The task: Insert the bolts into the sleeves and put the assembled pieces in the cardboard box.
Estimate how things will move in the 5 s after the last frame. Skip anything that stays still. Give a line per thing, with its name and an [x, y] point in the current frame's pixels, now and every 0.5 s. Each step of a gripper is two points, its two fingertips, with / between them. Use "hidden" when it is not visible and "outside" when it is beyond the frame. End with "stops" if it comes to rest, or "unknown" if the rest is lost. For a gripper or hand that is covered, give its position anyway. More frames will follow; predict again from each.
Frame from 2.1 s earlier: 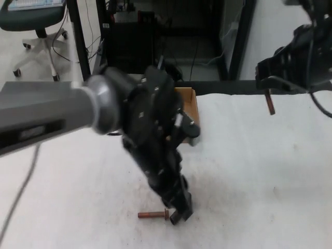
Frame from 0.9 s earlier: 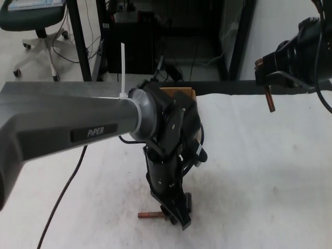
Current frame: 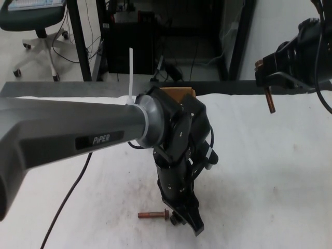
rusty bolt: [266, 86] [267, 90] [267, 92] [267, 94] [254, 68] [208, 19] [156, 11] [128, 5] [124, 6] [124, 7] [129, 17]
black sleeve: [177, 216] [177, 216] [177, 217] [176, 218] hidden hidden [147, 85] [140, 70] [133, 49] [129, 36] [132, 42]
left gripper: [186, 222]/[175, 212] [184, 226]/[173, 214] [181, 225]/[173, 215] [180, 200]/[174, 192] [167, 111]/[161, 104] [149, 61]/[144, 53] [152, 96]/[148, 87] [146, 81]/[142, 71] [141, 60]/[136, 50] [138, 47]/[132, 37] [140, 52]/[134, 43]
right gripper: [260, 75]/[264, 68] [260, 79]/[264, 72] [261, 81]/[264, 74] [261, 83]/[265, 76] [248, 58]/[252, 50] [203, 12]/[206, 7] [151, 1]/[155, 0] [123, 0]/[127, 0] [118, 0]/[123, 0] [119, 0]/[124, 0] [122, 4]/[126, 0]

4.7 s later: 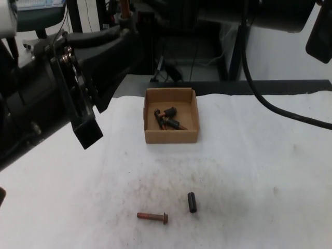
rusty bolt: [125, 7] [131, 23] [128, 33] [133, 54] [141, 69] [151, 80] [160, 91] [163, 104] [162, 111] [162, 111] hidden
black sleeve: [128, 32] [135, 48] [131, 46] [133, 51] [140, 60] [151, 73] [162, 86] [164, 101] [163, 109] [164, 109] hidden
left gripper: [137, 43]/[130, 33] [142, 59]/[136, 50] [141, 55]/[134, 45] [141, 58]/[135, 49] [146, 66]/[140, 58] [155, 77]/[149, 71] [164, 88]/[158, 83] [167, 99]/[158, 94] [169, 99]/[154, 93] [157, 83]/[144, 73] [157, 210]/[146, 197]
right gripper: [119, 0]/[124, 0] [123, 6]/[128, 0] [122, 21]/[126, 10] [116, 13]/[122, 3] [142, 13]/[147, 3] [188, 18]/[192, 8] [234, 23]/[236, 13] [244, 35]/[247, 25] [243, 37]/[245, 27] [243, 37]/[245, 27] [245, 40]/[247, 31]

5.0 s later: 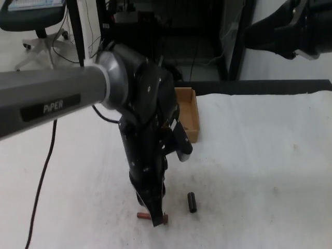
rusty bolt: [153, 217] [153, 217] [153, 217] [153, 216] [153, 215] [153, 216] [162, 220] [125, 168] [89, 115] [77, 111] [82, 139]
left gripper: [157, 210]/[146, 197] [161, 212]/[159, 198] [156, 222]/[155, 207] [157, 227]/[155, 212] [157, 222]/[156, 211] [158, 222]/[156, 214] [167, 223]/[164, 216] [129, 173]/[125, 165] [92, 123]/[87, 115] [81, 118]/[75, 110] [87, 144]/[79, 136]
right gripper: [245, 40]/[247, 31] [246, 52]/[248, 43] [246, 52]/[248, 43] [246, 52]/[248, 43] [246, 52]/[248, 43] [246, 52]/[248, 43] [246, 53]/[248, 44] [230, 97]/[237, 91] [215, 142]/[226, 139] [201, 177]/[215, 173] [189, 205]/[203, 199]

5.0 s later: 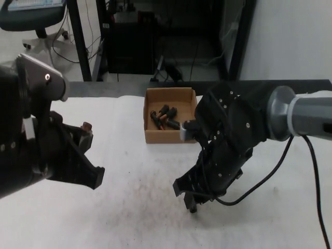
rusty bolt: [82, 139] [83, 152] [84, 158] [84, 158] [84, 158] [112, 86] [137, 27] [145, 18] [143, 8] [143, 19] [141, 27]
black sleeve: [192, 202] [192, 202] [192, 202] [192, 202] [194, 202] [185, 141] [172, 90] [148, 79] [152, 62] stops
left gripper: [87, 144]/[79, 136] [88, 157]/[80, 149] [88, 162]/[80, 155] [88, 162]/[80, 155] [88, 162]/[80, 155] [114, 79]/[108, 71] [138, 11]/[131, 3] [143, 4]/[137, 0] [139, 0]/[133, 0] [142, 2]/[135, 0] [140, 7]/[133, 1]
right gripper: [189, 205]/[203, 199] [191, 209]/[205, 203] [190, 206]/[202, 200] [189, 207]/[200, 203] [191, 206]/[199, 203] [182, 147]/[187, 140] [168, 98]/[171, 89] [145, 89]/[148, 78] [147, 73]/[151, 63] stops

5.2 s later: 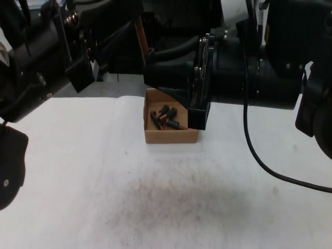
rusty bolt: [140, 30] [139, 31] [143, 32] [152, 40] [164, 53] [174, 63] [196, 59] [178, 82] [181, 97] [183, 111] [185, 120]
black sleeve: [151, 63] [151, 65] [151, 65] [155, 56] [162, 48] [173, 55] [195, 52] [177, 77] [180, 92] [182, 108] [184, 117]
left gripper: [139, 8]/[132, 1] [139, 10]/[132, 2] [143, 13]/[136, 5] [149, 27]/[140, 15] [148, 34]/[137, 22] [129, 23]/[120, 17] [126, 115]/[123, 104] [109, 170]/[105, 159] [107, 168]/[103, 157] [105, 165]/[101, 155] [86, 158]/[81, 148]
right gripper: [146, 76]/[150, 65] [146, 78]/[150, 67] [147, 77]/[150, 67] [151, 67]/[154, 57] [158, 56]/[161, 47] [168, 63]/[172, 54] [192, 54]/[198, 50] [174, 78]/[181, 75] [178, 73]/[188, 69] [183, 67]/[196, 64] [214, 101]/[225, 94]

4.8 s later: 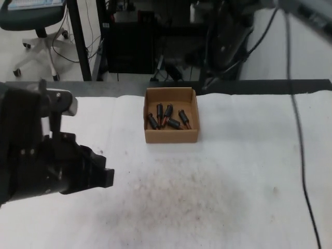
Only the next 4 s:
left gripper: [104, 163]/[100, 154] [58, 150]/[53, 139] [52, 197]/[47, 188] [59, 222]/[54, 214] [62, 232]/[56, 225] [62, 232]/[56, 225] [61, 231]/[55, 225] [57, 234]/[51, 229] [56, 244]/[50, 240]
right gripper: [186, 63]/[200, 60] [257, 158]/[262, 146] [288, 206]/[290, 197] [286, 232]/[289, 224] [286, 243]/[288, 236] [284, 242]/[287, 234] [281, 231]/[284, 222] [281, 226]/[284, 218] [283, 240]/[285, 231]

